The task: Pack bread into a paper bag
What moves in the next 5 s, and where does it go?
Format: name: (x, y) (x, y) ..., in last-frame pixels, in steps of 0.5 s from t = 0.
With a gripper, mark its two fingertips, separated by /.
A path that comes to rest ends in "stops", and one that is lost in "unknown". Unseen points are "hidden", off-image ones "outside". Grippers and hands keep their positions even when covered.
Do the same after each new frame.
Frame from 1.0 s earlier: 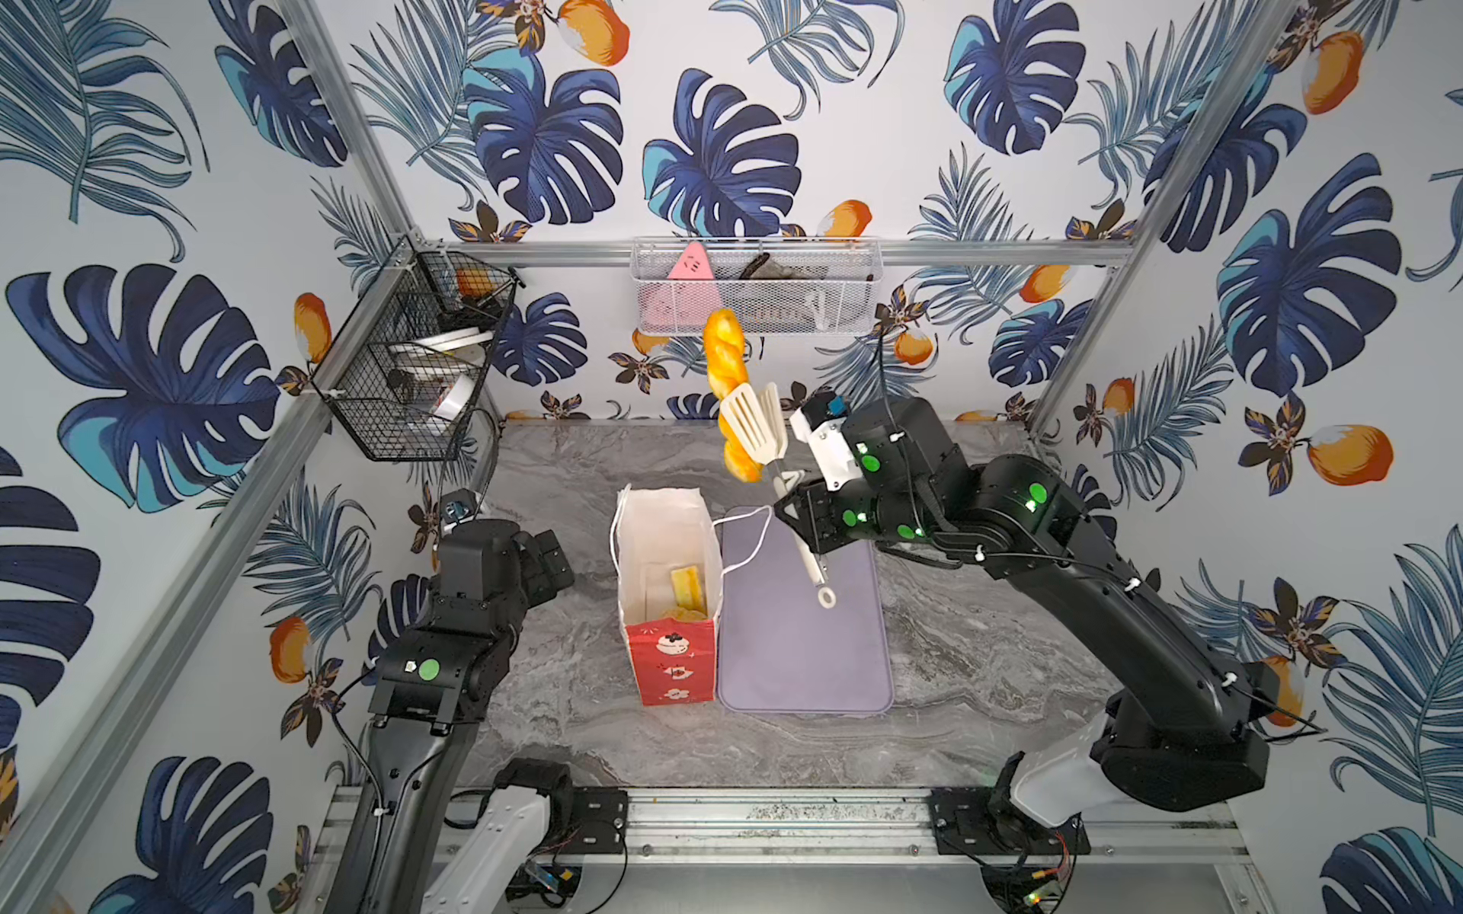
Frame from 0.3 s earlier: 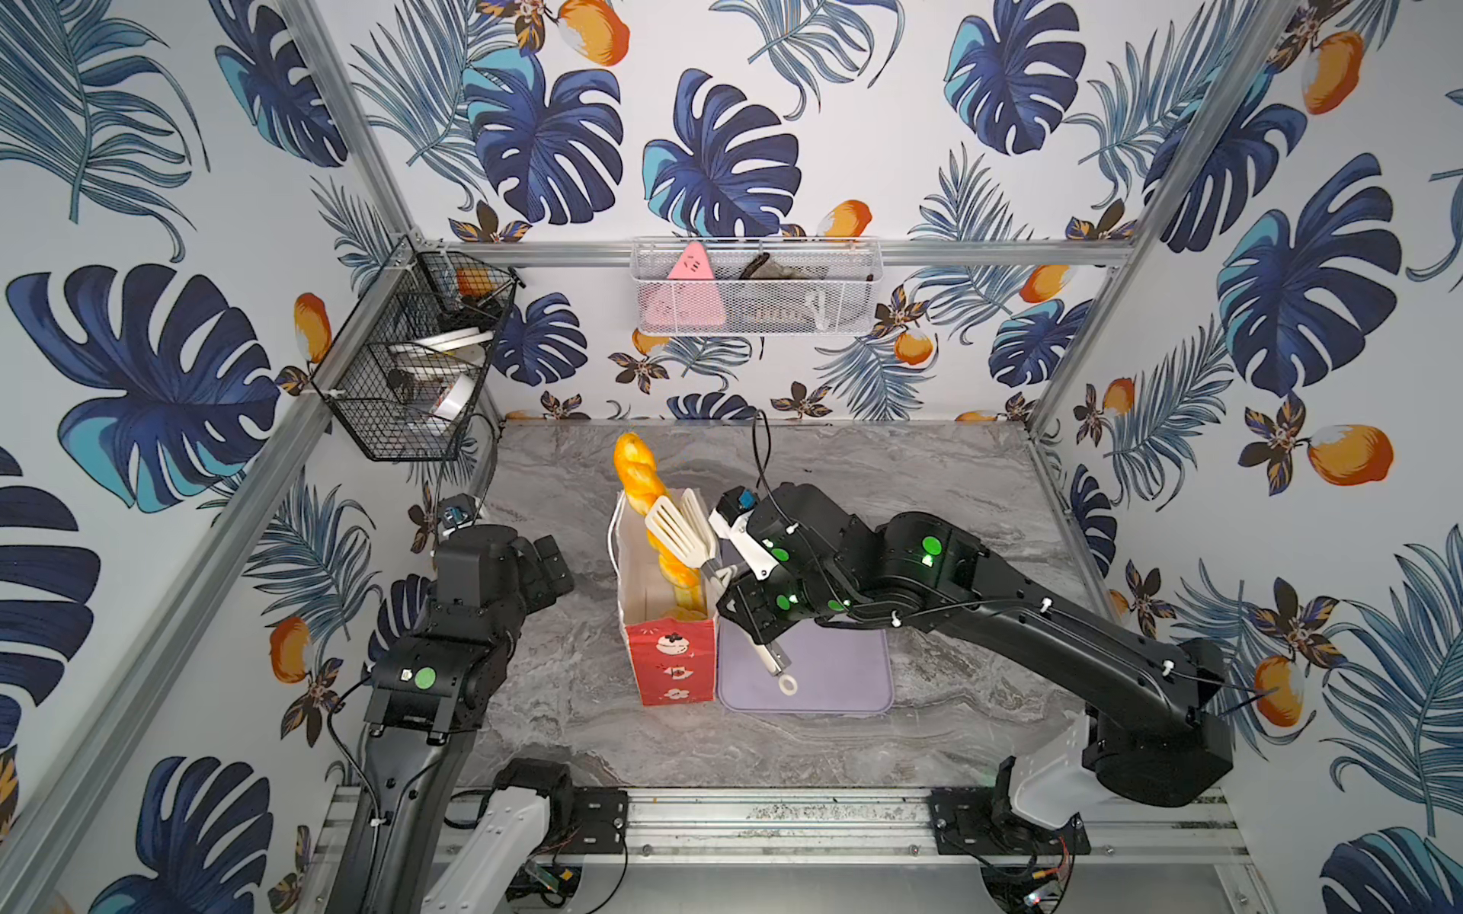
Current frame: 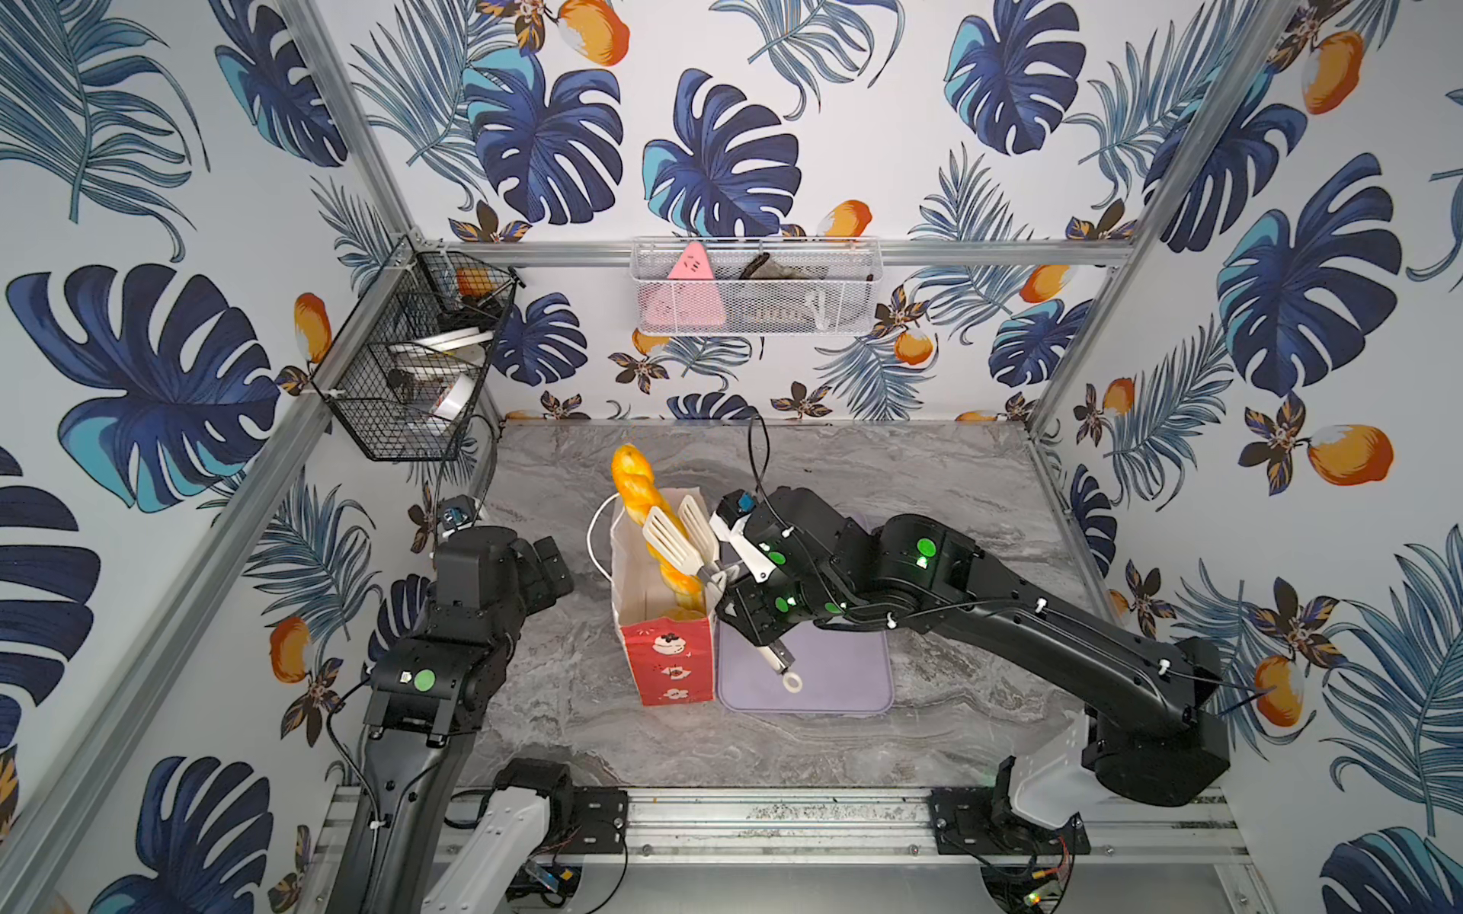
golden baguette: (656, 521) (670, 574) stops
white-tipped tongs: (709, 578) (731, 564) (837, 459) (919, 487) (917, 544) (902, 574) stops
right gripper: (722, 608)/(743, 596) (743, 587)/(764, 574) (839, 489)/(860, 482) (909, 502)/(930, 499) (906, 562)/(928, 559) (896, 599)/(919, 599) (896, 607)/(922, 607) (891, 610)/(930, 610) (882, 607)/(942, 608) (898, 560)/(951, 562) (915, 562)/(964, 568)

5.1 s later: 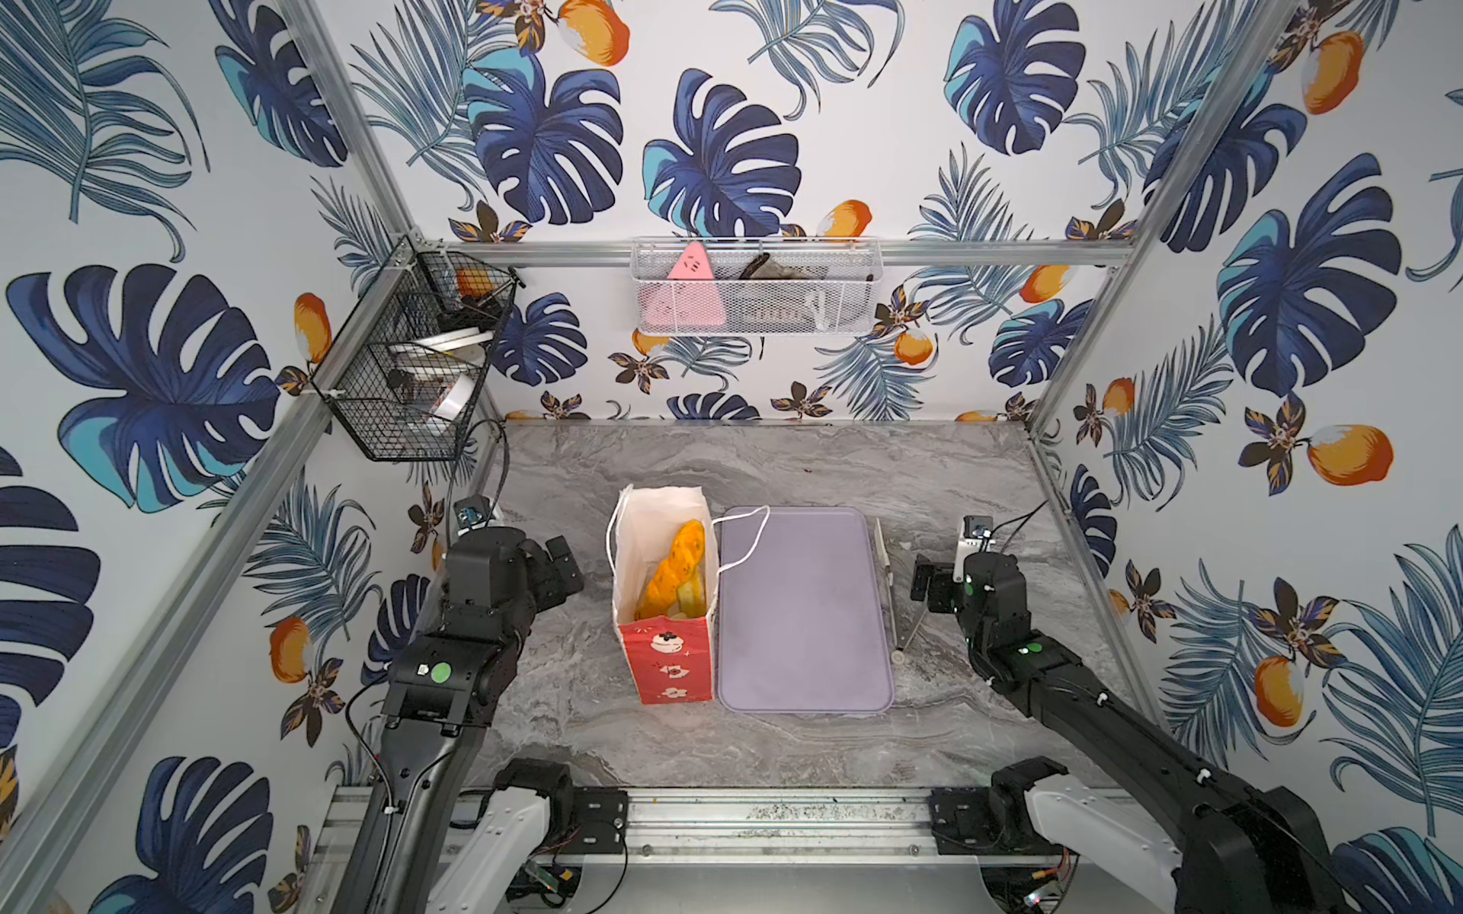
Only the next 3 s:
left gripper: (512, 553)/(565, 555) (512, 551)/(567, 551) (508, 547)/(565, 542) (514, 542)/(574, 535) (537, 576)/(590, 569) (560, 555)/(610, 551) (562, 551)/(613, 548)

